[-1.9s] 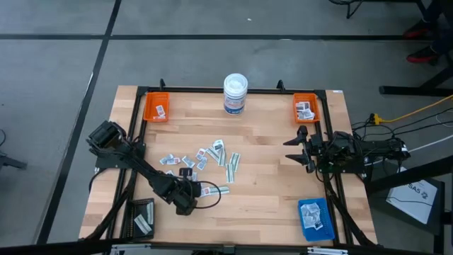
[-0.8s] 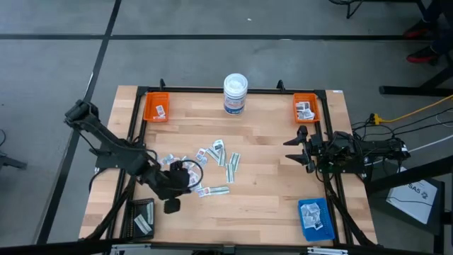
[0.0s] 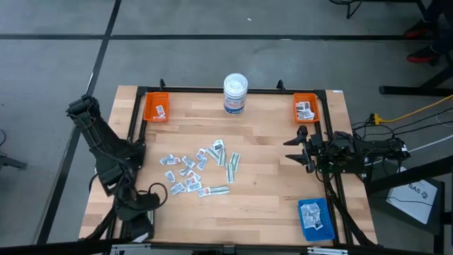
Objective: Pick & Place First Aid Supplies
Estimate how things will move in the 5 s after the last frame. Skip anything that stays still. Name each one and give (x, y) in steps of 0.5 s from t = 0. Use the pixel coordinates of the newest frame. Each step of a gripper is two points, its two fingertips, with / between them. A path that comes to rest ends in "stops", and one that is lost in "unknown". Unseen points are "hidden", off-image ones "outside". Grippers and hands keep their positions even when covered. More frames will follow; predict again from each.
robot's left gripper: (142, 234)/(142, 234) (140, 224)/(140, 225) (141, 212)/(141, 212) (139, 213)/(140, 214) (150, 206)/(152, 211) (172, 198)/(173, 202) (184, 184)/(184, 188) (192, 168)/(192, 172) (193, 158)/(194, 162) (194, 161)/(195, 164) (197, 157)/(197, 160)

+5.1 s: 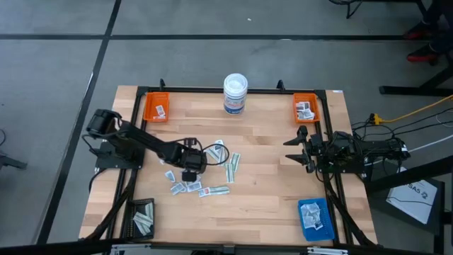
robot's left gripper: (198, 157)/(197, 160) (201, 158)/(201, 161) (200, 159)/(200, 159) (203, 151)/(203, 151) (202, 131)/(202, 131) (191, 112)/(191, 112) (173, 109)/(173, 109) (159, 104)/(159, 104) (153, 101)/(155, 102) (158, 105)/(162, 108) (172, 110)/(174, 114)

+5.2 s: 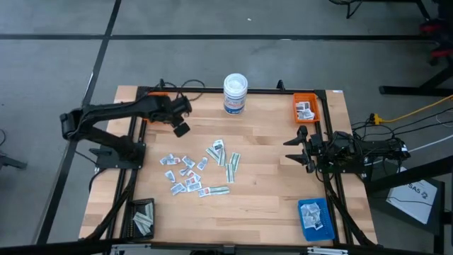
robot's left gripper: (177, 115)/(179, 119) (186, 133)/(188, 137) (184, 158)/(185, 162) (173, 164)/(175, 168) (179, 162)/(180, 166) (177, 161)/(179, 165) (179, 163)/(179, 163) (183, 159)/(183, 159) (192, 143)/(192, 143) (195, 124)/(195, 124) (184, 106)/(184, 106)

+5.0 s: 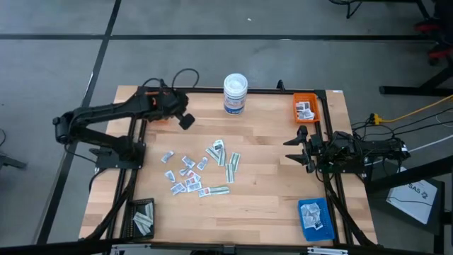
robot's left gripper: (184, 106)/(184, 106) (159, 104)/(160, 104) (154, 100)/(154, 100) (152, 98)/(157, 100) (161, 97)/(166, 100) (182, 105)/(186, 109) (196, 120)/(199, 124) (200, 136)/(201, 141) (199, 149)/(200, 154) (207, 168)/(208, 173) (218, 188)/(217, 194)

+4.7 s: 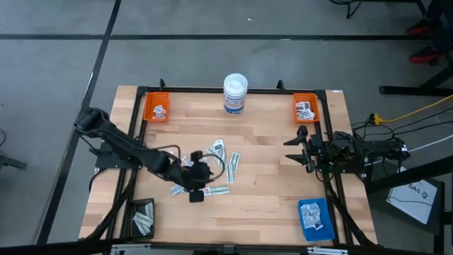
robot's left gripper: (213, 176)/(213, 181) (222, 192)/(221, 197) (230, 189)/(229, 196) (227, 183)/(227, 194) (225, 184)/(225, 190) (225, 187)/(225, 188) (221, 192)/(221, 192) (203, 210)/(203, 210) (170, 224)/(170, 224) (144, 239)/(144, 239) (141, 227)/(142, 229)

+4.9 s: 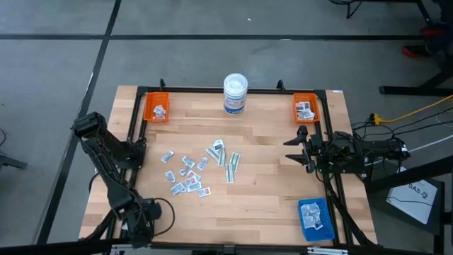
robot's left gripper: (141, 229)/(141, 230) (145, 224)/(146, 229) (159, 218)/(159, 224) (183, 196)/(184, 202) (201, 155)/(203, 160) (217, 137)/(219, 142) (214, 136)/(217, 140) (212, 140)/(215, 145) (212, 141)/(212, 141) (215, 135)/(215, 135) (218, 135)/(218, 135)

